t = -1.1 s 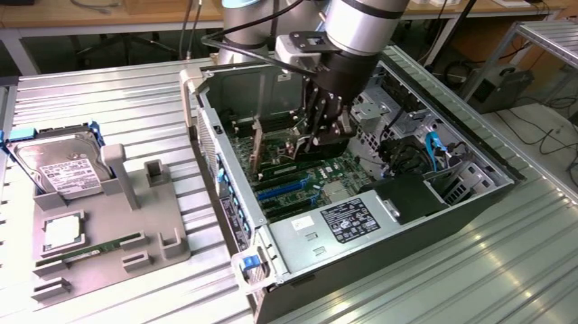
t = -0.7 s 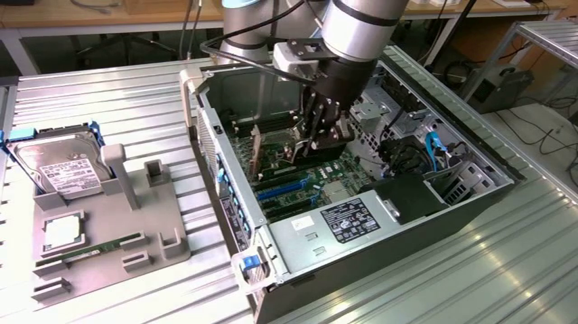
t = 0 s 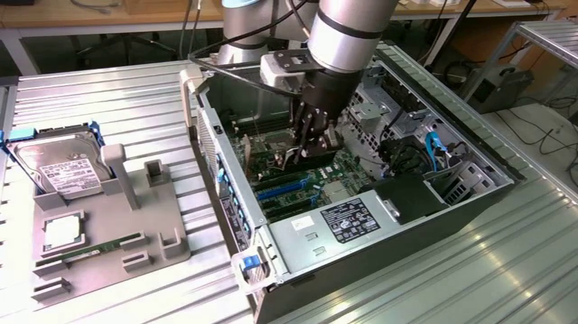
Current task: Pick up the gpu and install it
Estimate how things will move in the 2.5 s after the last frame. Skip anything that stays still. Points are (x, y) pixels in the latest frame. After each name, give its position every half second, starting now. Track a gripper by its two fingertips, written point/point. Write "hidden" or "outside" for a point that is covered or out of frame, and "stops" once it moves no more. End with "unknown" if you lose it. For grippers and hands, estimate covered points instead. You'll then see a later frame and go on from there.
graphics card with metal bracket: (291, 161) (288, 164) (286, 168) (284, 172) (283, 175) (282, 179)
gripper: (341, 155)/(344, 162) (339, 157)/(342, 165) (337, 161)/(341, 168) (336, 164)/(340, 171) (335, 167)/(338, 174) (334, 169)/(337, 176)

